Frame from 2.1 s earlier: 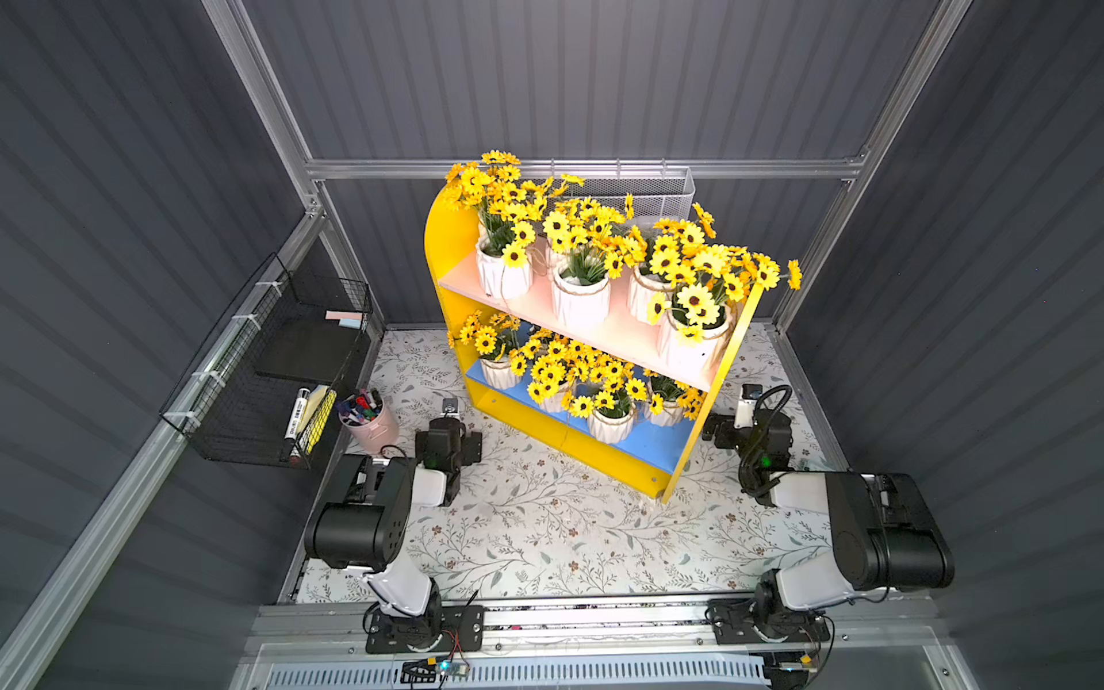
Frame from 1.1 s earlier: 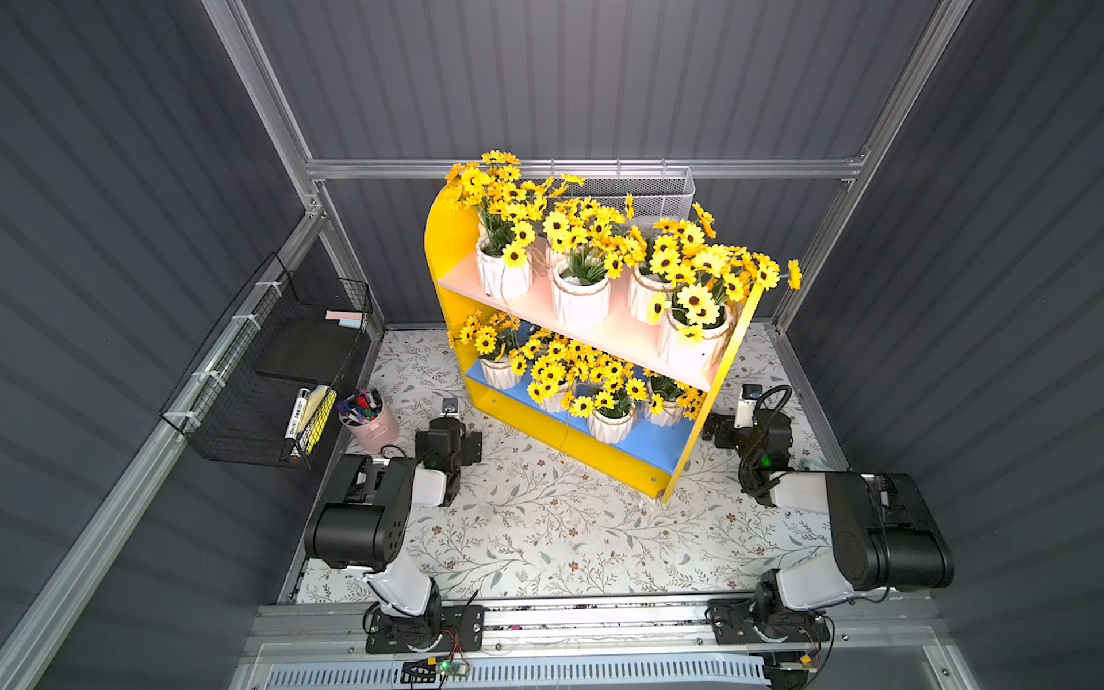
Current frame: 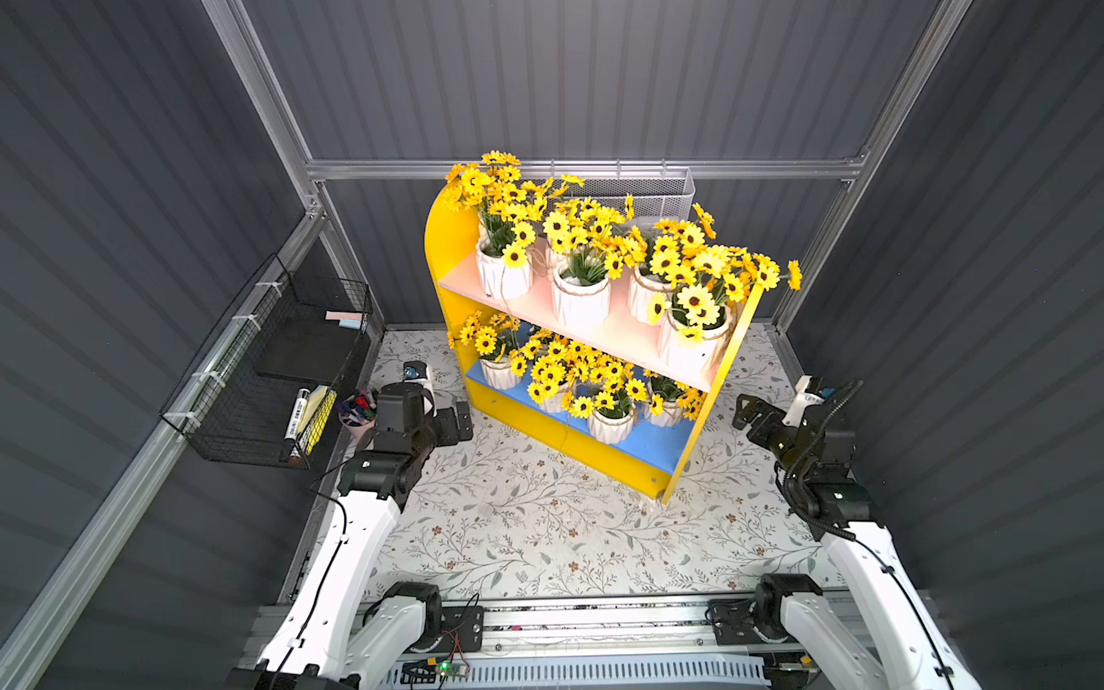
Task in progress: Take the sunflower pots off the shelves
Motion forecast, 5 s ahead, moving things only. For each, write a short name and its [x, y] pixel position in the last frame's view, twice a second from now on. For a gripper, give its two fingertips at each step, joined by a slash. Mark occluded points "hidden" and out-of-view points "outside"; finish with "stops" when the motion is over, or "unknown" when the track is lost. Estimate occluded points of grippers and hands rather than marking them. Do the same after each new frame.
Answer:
yellow shelf unit: [588, 342] [588, 342] [588, 342] [588, 342] [588, 342] [590, 339] [593, 333] [600, 326] [607, 319] [614, 312] [617, 306]
white sunflower pot: [586, 262] [586, 262] [586, 262] [586, 262] [586, 262] [589, 261] [595, 257] [604, 250] [612, 245] [620, 237] [625, 233]
white sunflower pot: [509, 240] [509, 240] [509, 240] [509, 240] [509, 240] [510, 239] [514, 236] [523, 233] [528, 231] [537, 230] [543, 228]
left gripper: [467, 404]/[471, 436] [483, 420]/[477, 454] [497, 435]/[483, 471] [501, 434]/[488, 470] [502, 433]/[490, 467] [504, 431]/[490, 467] [504, 431]/[492, 466] [504, 430]/[492, 462] stops
right gripper: [738, 395]/[733, 426] [731, 420]/[741, 461] [723, 444]/[748, 494] [704, 446]/[730, 492] [686, 443]/[708, 481] [684, 439]/[702, 478] [690, 428]/[702, 466] [700, 412]/[709, 448] [706, 402]/[714, 433] [710, 384]/[718, 413] [713, 367]/[719, 393]

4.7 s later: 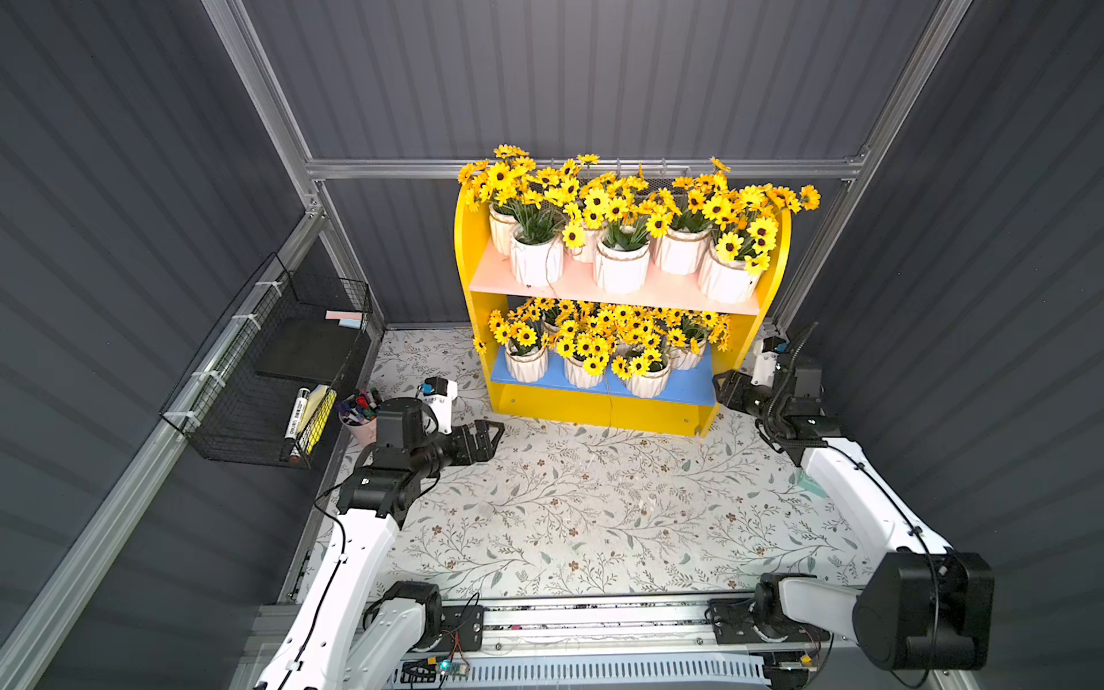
left gripper: [504, 424]/[492, 457] [504, 423]/[492, 456] [504, 421]/[492, 454] [505, 418]/[493, 451] [506, 414]/[493, 448] [508, 399]/[493, 435] [511, 385]/[494, 424] stops
right gripper: [712, 376]/[719, 404] [714, 361]/[719, 386] [715, 349]/[720, 373] [720, 346]/[725, 369] [688, 362]/[700, 398] [652, 362]/[671, 406] [628, 316]/[643, 362] [633, 269]/[642, 312] [614, 263]/[626, 302] [608, 256]/[619, 295] [603, 250]/[614, 290]

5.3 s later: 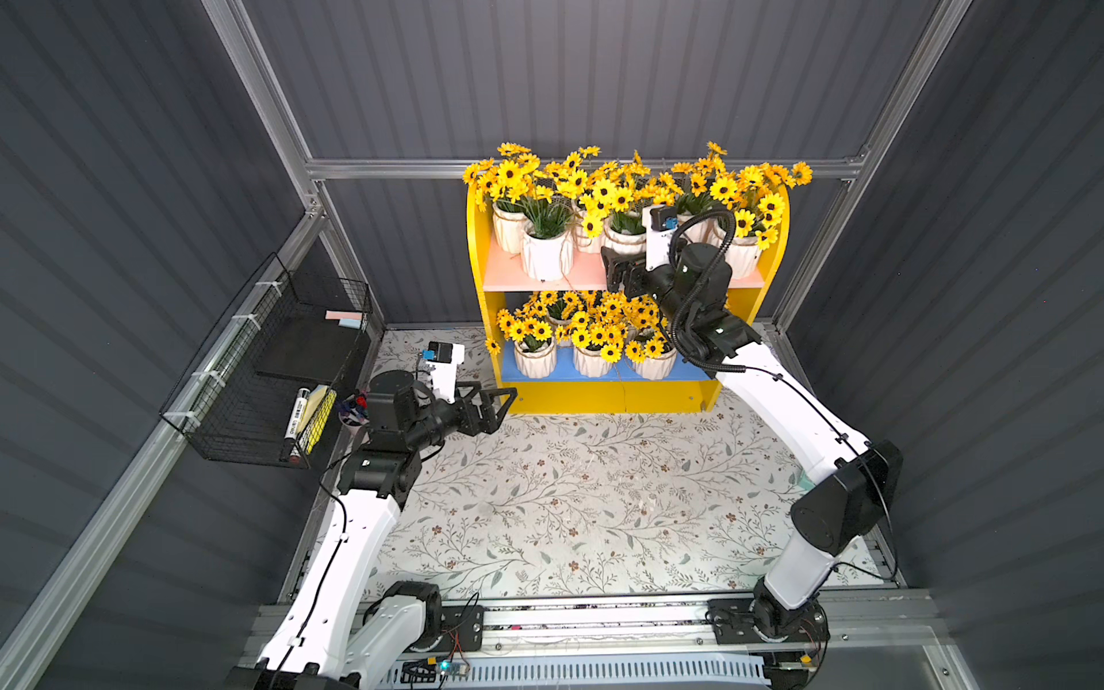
white sunflower pot: [626, 224] [626, 226] [628, 227] [628, 226] [626, 224] [628, 227] [632, 233] [633, 241] [633, 251] [619, 305] [583, 386]
left gripper: [516, 390]/[497, 430] [516, 390]/[497, 430] [516, 390]/[497, 430] [516, 390]/[497, 430] [516, 390]/[497, 430] [516, 390]/[497, 430] [518, 391]/[497, 432] [515, 393]/[494, 434] [508, 395]/[490, 436] [496, 393]/[488, 436] [493, 414]/[494, 455]
right gripper: [600, 248]/[611, 288] [600, 250]/[611, 290] [602, 251]/[612, 293] [603, 246]/[611, 289] [600, 244]/[607, 285] [601, 248]/[610, 290] [605, 257]/[616, 298] [607, 271]/[621, 315] [605, 289]/[624, 337] [588, 343]/[615, 390] [564, 426]/[595, 467]

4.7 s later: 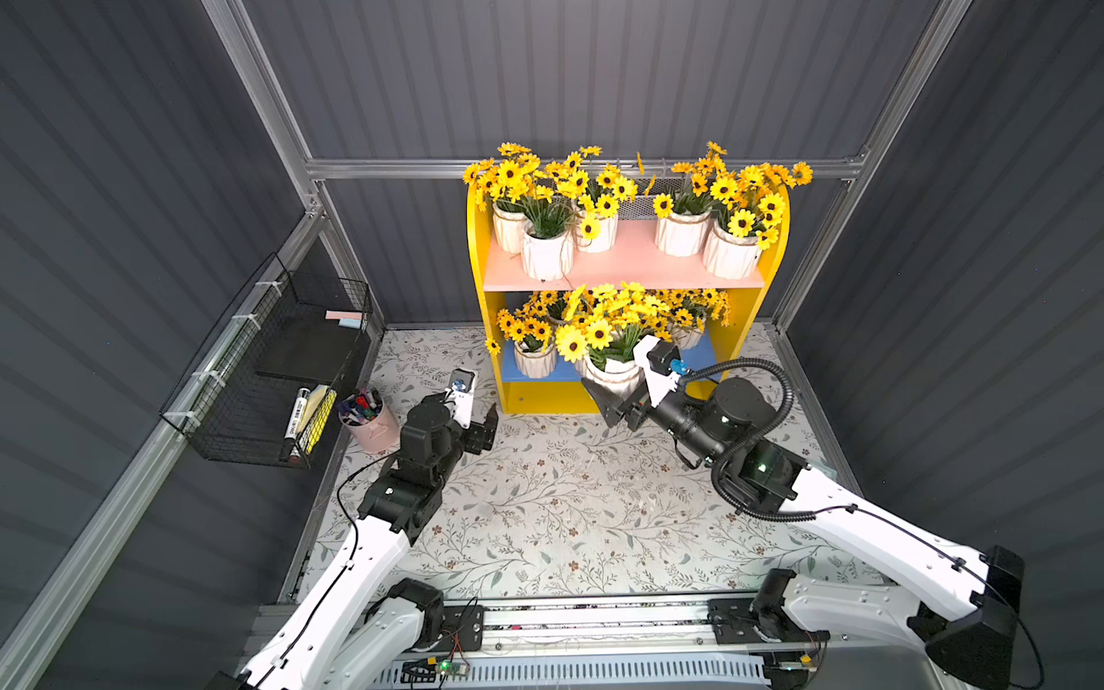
white sunflower pot: [611, 338] [564, 417] [530, 442] [509, 442] [513, 431] stops
left gripper: [495, 404]/[492, 445] [492, 421]/[495, 462] [488, 431]/[493, 473] [483, 428]/[485, 473] [483, 428]/[485, 473] [483, 428]/[485, 473] [489, 425]/[490, 468] [515, 383]/[508, 428] [559, 315]/[543, 359] [582, 282]/[566, 323] [575, 273]/[564, 314]
right gripper: [581, 379]/[611, 426] [552, 457]/[585, 495] [519, 478]/[549, 509] [497, 473]/[521, 502] [497, 459]/[518, 488] [500, 461]/[523, 490] [521, 469]/[545, 499] [554, 467]/[578, 501] [591, 457]/[612, 496] [609, 455]/[628, 494] [609, 456]/[629, 496]

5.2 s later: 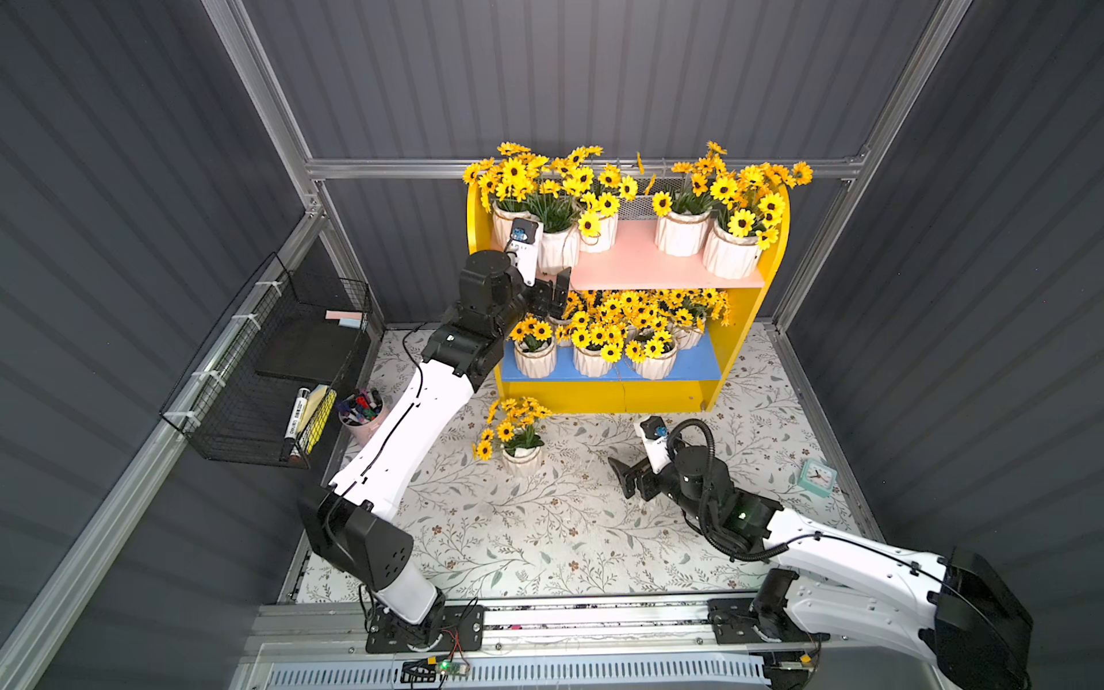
white sunflower pot: [555, 219] [557, 219] [557, 219] [559, 219] [561, 219] [561, 223] [561, 226] [564, 226] [568, 224] [563, 229] [552, 245]
left gripper: [569, 269]/[562, 312] [578, 257]/[571, 300] [580, 245]/[574, 288] [583, 245]/[578, 288] [583, 245]/[578, 288] [581, 251]/[574, 295] [580, 255]/[571, 299] [583, 255]/[573, 300] [588, 255]/[576, 298] [586, 260]/[572, 305] [577, 275]/[561, 322]

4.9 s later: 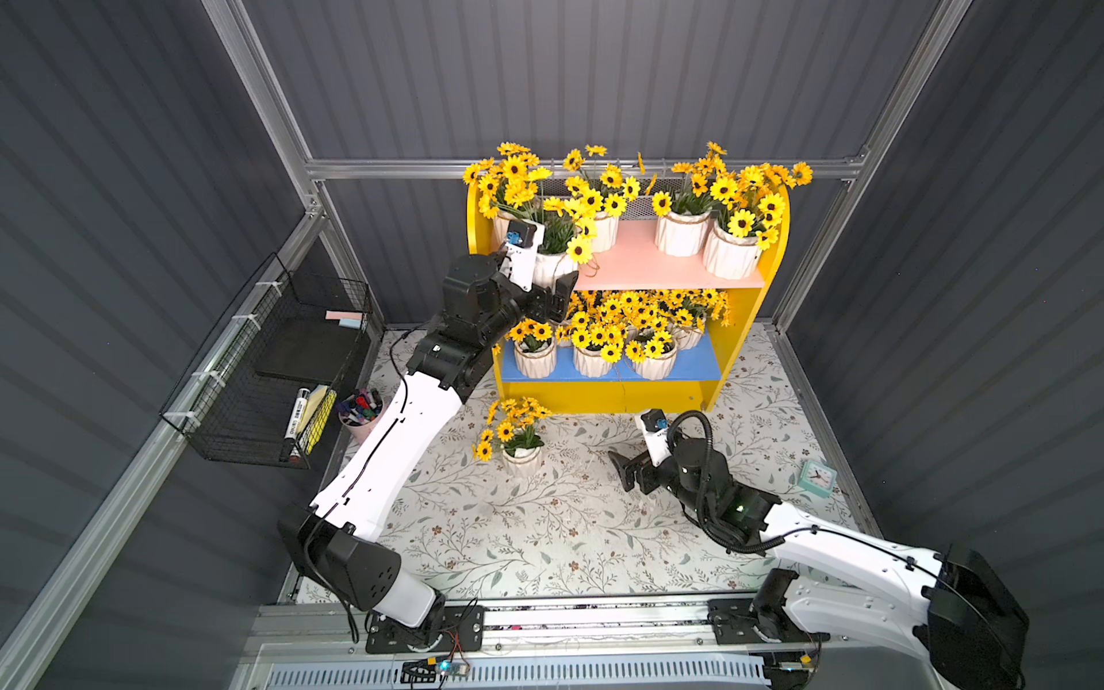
white sunflower pot: [554, 241] [547, 260] [551, 278] [572, 306] [597, 337] [624, 374] [637, 395] [647, 416] [664, 450] [663, 462] [649, 460]
left gripper: [578, 271]/[562, 317] [573, 290]/[554, 338] [574, 313]/[552, 360] [590, 346]/[563, 389] [609, 381]/[577, 421] [630, 416]/[595, 452] [642, 431]/[609, 462] [650, 455]/[619, 485] [662, 481]/[633, 507] [654, 493]/[637, 516] [640, 487]/[626, 512]
right gripper: [607, 450]/[628, 490] [616, 409]/[630, 445] [617, 389]/[632, 423] [639, 379]/[651, 413] [667, 372]/[674, 405] [699, 376]/[704, 409] [674, 397]/[688, 423] [688, 400]/[692, 428] [712, 398]/[719, 426] stops

